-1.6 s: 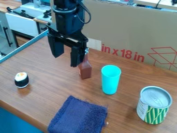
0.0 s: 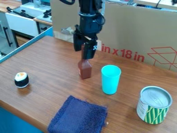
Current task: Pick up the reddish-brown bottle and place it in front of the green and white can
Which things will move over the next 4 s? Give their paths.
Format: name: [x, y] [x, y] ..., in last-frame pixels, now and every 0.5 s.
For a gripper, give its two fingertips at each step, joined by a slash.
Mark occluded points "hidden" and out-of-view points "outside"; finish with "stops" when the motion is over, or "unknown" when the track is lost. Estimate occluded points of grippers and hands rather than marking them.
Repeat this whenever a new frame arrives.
reddish-brown bottle: [85, 64] [83, 63] [89, 56] [106, 42] [119, 65] [123, 104] [123, 124] [122, 128] [120, 132]
black robot gripper: [78, 50]/[87, 58] [77, 51]/[84, 56] [83, 45]/[88, 48] [99, 29]/[106, 32] [112, 49]/[119, 54] [118, 85]/[123, 92] [120, 105]/[125, 115] [122, 107]/[128, 124] [124, 108]/[131, 132]

